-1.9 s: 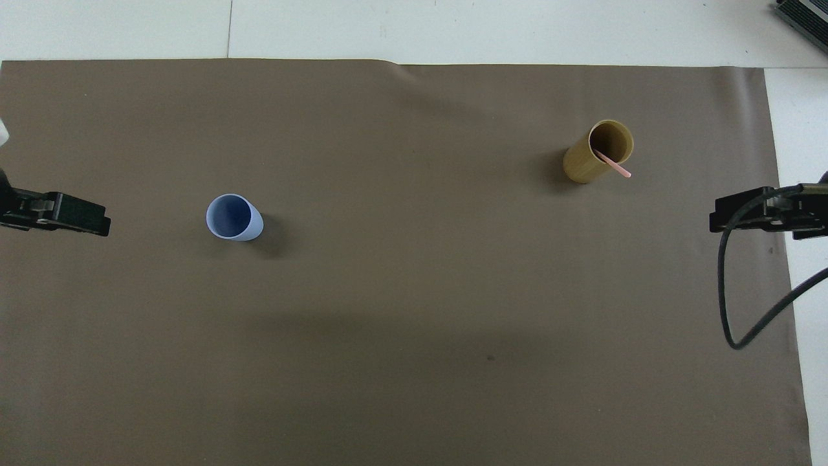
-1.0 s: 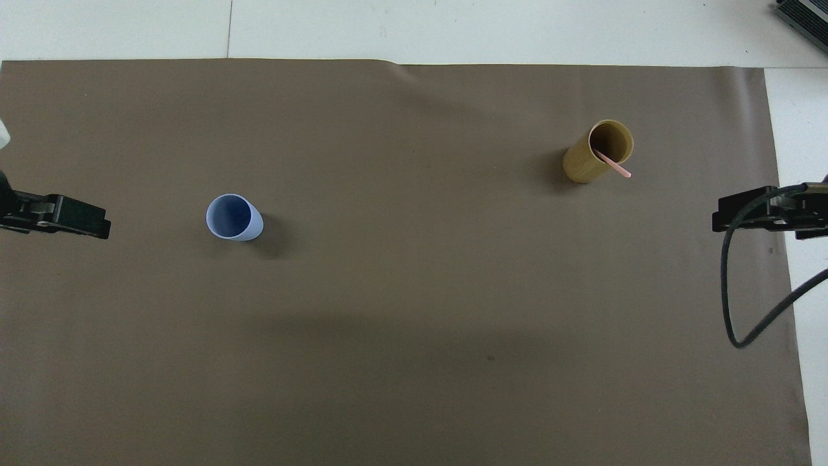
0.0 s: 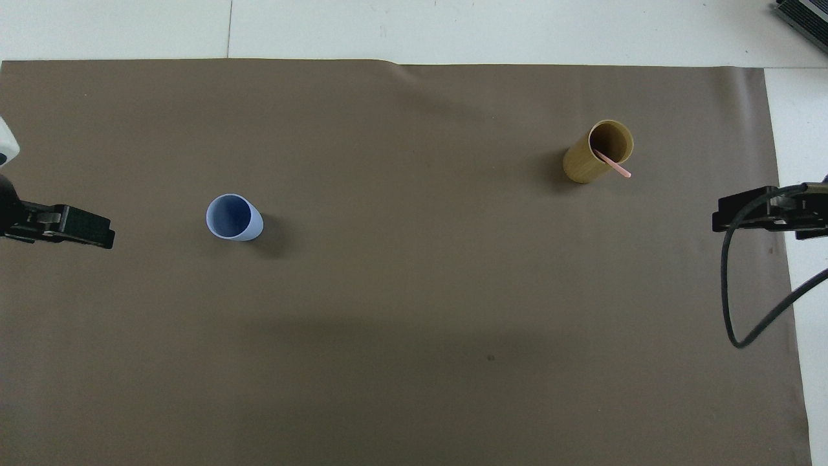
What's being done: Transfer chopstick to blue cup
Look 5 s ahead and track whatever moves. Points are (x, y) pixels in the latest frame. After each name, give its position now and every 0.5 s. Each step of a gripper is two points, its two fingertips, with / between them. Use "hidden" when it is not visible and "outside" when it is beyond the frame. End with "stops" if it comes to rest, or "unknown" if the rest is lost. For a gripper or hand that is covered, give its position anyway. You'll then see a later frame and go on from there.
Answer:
blue cup: (234, 217) (234, 217) (234, 217) (234, 217) (234, 217) (233, 216) (228, 207) (243, 185) (342, 199) (406, 203) (433, 212)
robot's left gripper: (106, 238)/(32, 233) (146, 232)/(81, 229) (176, 214)/(119, 214) (224, 207)/(174, 213) (228, 211)/(178, 216) (225, 214)/(192, 217) (208, 205)/(206, 205) (211, 182)/(208, 182) (323, 209)/(320, 209) (387, 198)/(385, 198) (418, 218)/(416, 218)

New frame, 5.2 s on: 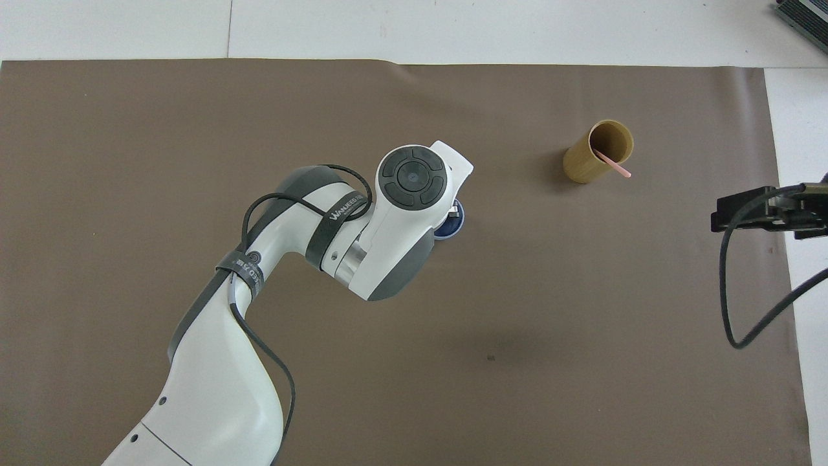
pink chopstick: (608, 160) (608, 160) (608, 160) (608, 160) (608, 160) (608, 160) (605, 158) (622, 154) (620, 167) (502, 207) (444, 216)
robot's left gripper: (419, 217)/(417, 218) (419, 216)/(417, 216) (425, 215)/(411, 218) (418, 190)/(371, 201) (302, 163)/(243, 171) (183, 182)/(117, 183) (102, 192)/(31, 188) (87, 204)/(11, 200) (83, 214)/(5, 209) (76, 216)/outside (76, 216)/outside
robot's right gripper: (798, 228)/(719, 222) (799, 224)/(720, 218) (798, 217)/(720, 210) (761, 187)/(689, 182) (681, 168)/(624, 170) (647, 171)/(617, 174) (632, 168)/(627, 168) (666, 163)/(660, 164) (644, 188)/(638, 187) (523, 218)/(518, 214) (456, 224)/(451, 220)

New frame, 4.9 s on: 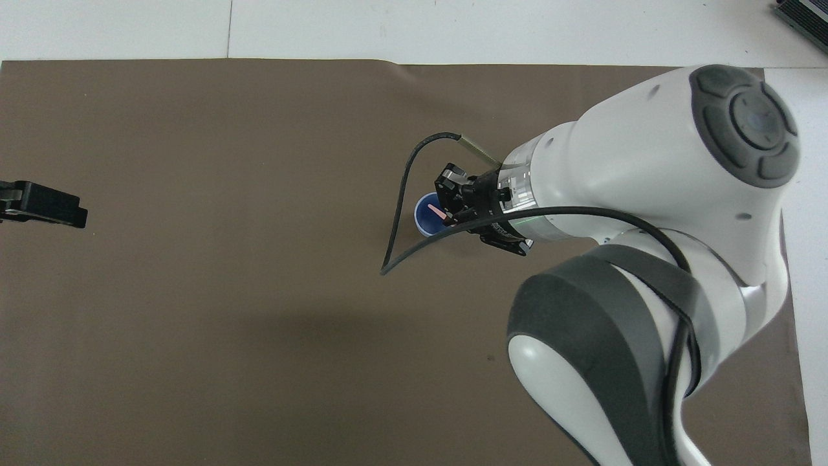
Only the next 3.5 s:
pink chopstick: (445, 216) (441, 218) (436, 234) stops
robot's right gripper: (458, 224)/(453, 220) (453, 230)/(449, 226) (465, 220)/(444, 201) (557, 185)/(503, 155) (665, 187)/(598, 171) (750, 217)/(673, 203) (814, 234)/(733, 229) (810, 230)/(729, 226)

